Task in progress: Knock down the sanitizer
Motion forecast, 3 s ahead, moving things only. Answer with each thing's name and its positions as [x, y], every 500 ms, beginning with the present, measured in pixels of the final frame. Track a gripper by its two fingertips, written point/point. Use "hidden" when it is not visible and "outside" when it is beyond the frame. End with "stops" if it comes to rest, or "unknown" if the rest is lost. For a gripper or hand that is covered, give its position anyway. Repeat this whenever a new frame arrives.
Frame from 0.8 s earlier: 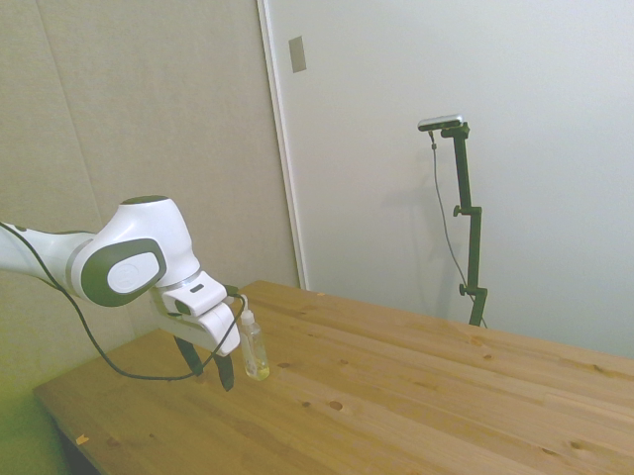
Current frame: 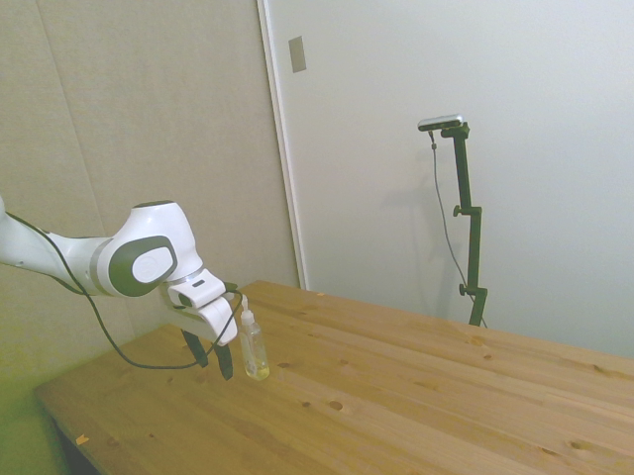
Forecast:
clear sanitizer pump bottle: [254, 346] [254, 346] [254, 346] [261, 346] [276, 345] stops
robot gripper: [204, 366]/[227, 379] [219, 361]/[232, 367] [229, 355]/[235, 359] [246, 346]/[248, 347] [274, 332]/[276, 333] [281, 319]/[283, 320] [262, 326]/[264, 327]

